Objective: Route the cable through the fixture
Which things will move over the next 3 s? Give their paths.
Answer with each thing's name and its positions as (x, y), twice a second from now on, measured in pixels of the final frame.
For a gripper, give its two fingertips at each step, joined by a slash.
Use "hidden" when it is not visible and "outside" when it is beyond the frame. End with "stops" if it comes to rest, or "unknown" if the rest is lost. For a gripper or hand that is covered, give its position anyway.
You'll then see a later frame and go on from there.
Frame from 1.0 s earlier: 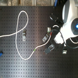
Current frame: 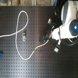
robot's right gripper: (60, 33)/(60, 33) (60, 32)/(60, 32) (60, 33)/(61, 33) (61, 33)/(61, 33) (61, 33)/(62, 33) (61, 32)/(62, 33) (62, 32)/(63, 32)

